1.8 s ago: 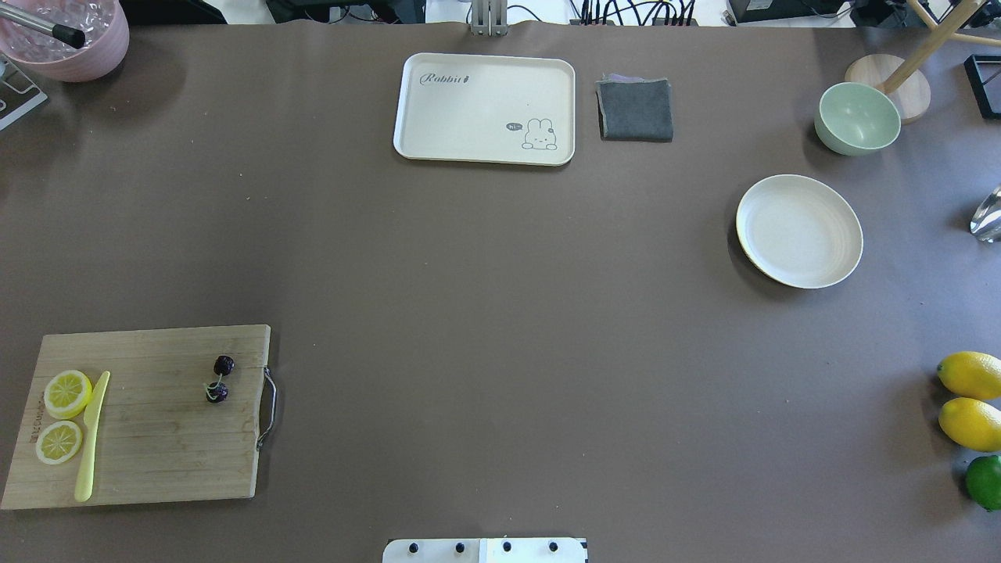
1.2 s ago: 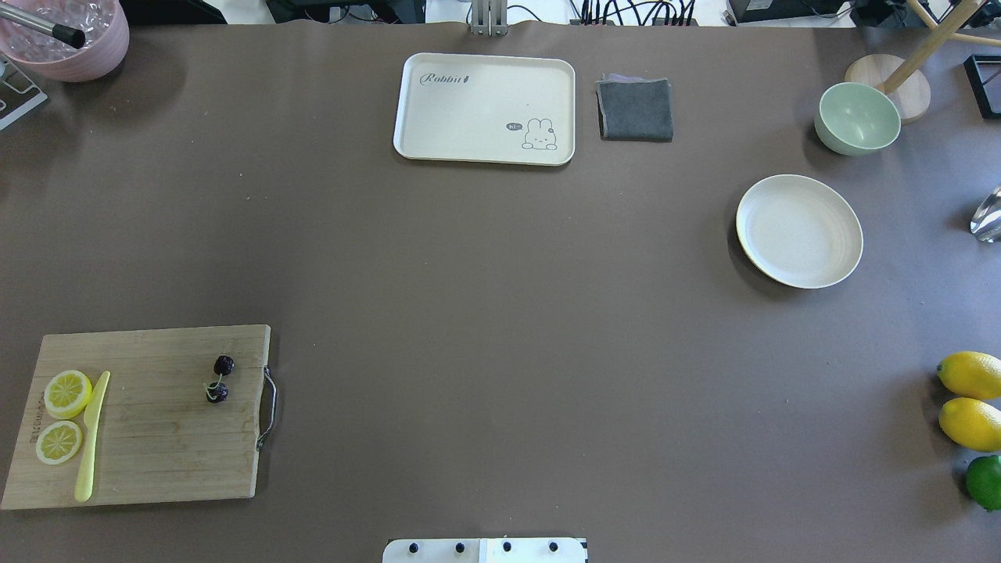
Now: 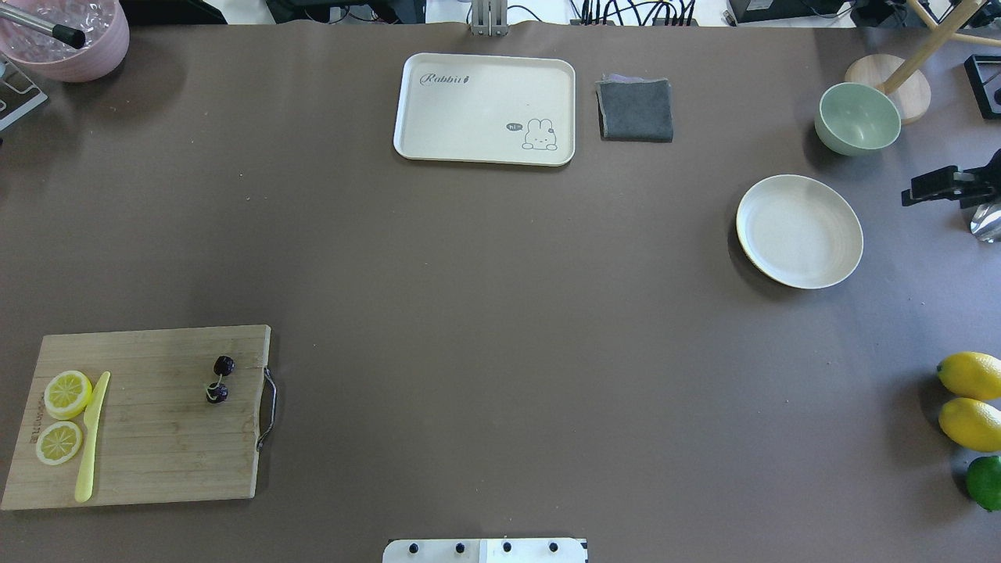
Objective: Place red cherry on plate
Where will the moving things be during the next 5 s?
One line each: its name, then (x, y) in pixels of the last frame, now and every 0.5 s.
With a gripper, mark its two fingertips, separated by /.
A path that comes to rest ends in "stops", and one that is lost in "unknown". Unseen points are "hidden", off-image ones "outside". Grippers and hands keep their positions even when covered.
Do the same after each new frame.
round white plate: (799, 231) (797, 231) (794, 230) (761, 219) (699, 199) (562, 228) (489, 273) (472, 288) stops
robot's left gripper: outside/(2, 148) outside/(8, 153) outside/(6, 154) outside/(6, 155) outside/(6, 155) outside/(8, 155) outside/(24, 158) (47, 175)/(93, 182) (121, 282)/(168, 286) (180, 360)/(222, 367) (212, 374)/(238, 379)
robot's right gripper: (907, 200)/(962, 202) (835, 225)/(876, 231) (837, 236)/(866, 242) (838, 234)/(840, 234) (761, 209)/(763, 210) (615, 240)/(618, 241) (537, 294)/(539, 295) (534, 272)/(561, 281) (645, 175)/(703, 188) (792, 139)/(851, 146) (840, 141)/(899, 144)

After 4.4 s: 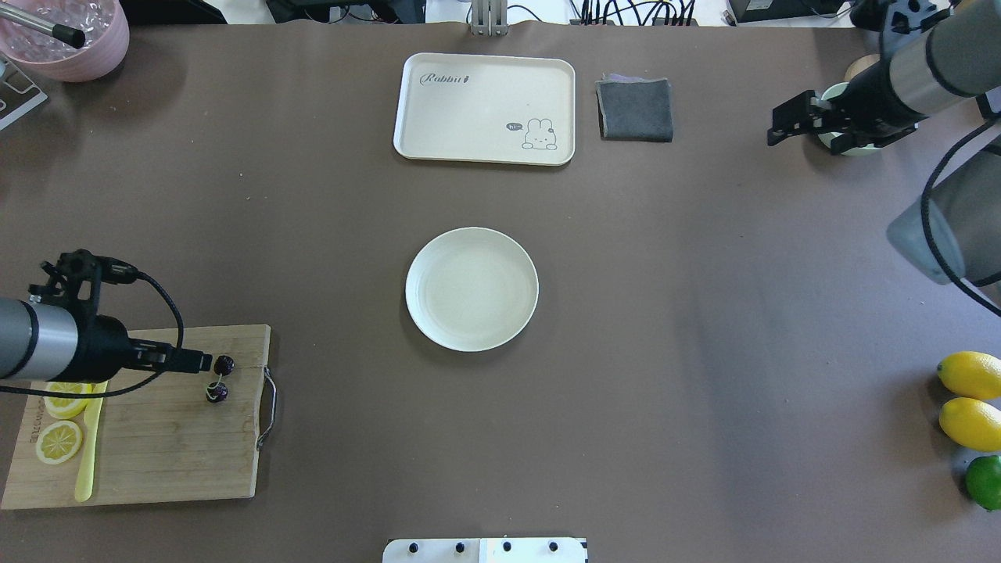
pair of dark red cherries: (221, 378) (221, 378) (221, 378) (221, 378) (274, 352) (380, 303) (450, 273) (470, 269) stops
robot's left gripper: (167, 350)/(212, 358) (211, 373)/(240, 378) (212, 379)/(228, 381) (217, 379)/(219, 380) (259, 359)/(261, 359) (397, 297)/(398, 297) (456, 263)/(457, 263) (459, 263)/(480, 260) (386, 226)/(445, 221) (139, 116)/(210, 129) outside
robot's right gripper: (767, 141)/(826, 149) (838, 141)/(897, 144) (842, 142)/(901, 145) (843, 142)/(902, 145) (861, 147)/(921, 151) (923, 166)/(985, 168) outside outside outside outside outside

